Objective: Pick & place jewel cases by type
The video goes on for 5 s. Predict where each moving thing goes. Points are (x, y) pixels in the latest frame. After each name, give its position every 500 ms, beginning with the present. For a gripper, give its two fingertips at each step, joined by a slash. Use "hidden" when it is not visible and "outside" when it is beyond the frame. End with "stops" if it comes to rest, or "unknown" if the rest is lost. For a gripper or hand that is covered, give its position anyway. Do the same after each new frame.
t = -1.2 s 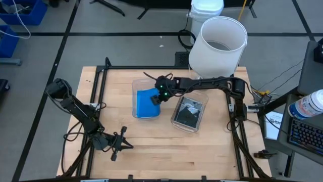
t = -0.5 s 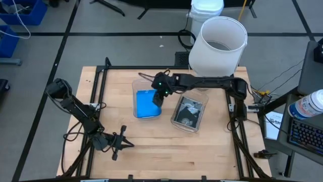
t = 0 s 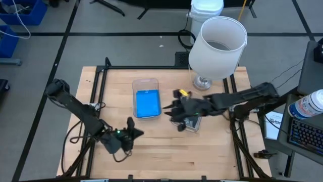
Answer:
robot's left gripper: (145, 133)/(145, 134) (139, 107)/(139, 107) (130, 99)/(130, 99) (125, 111)/(125, 111) (123, 111)/(123, 111) (122, 115)/(122, 115) (126, 115)/(126, 115) stops
robot's right gripper: (162, 110)/(162, 106) (190, 105)/(190, 105) (204, 100)/(204, 100) (205, 108)/(205, 108) (209, 107)/(209, 107) (208, 107)/(208, 107) (205, 106)/(205, 106) stops

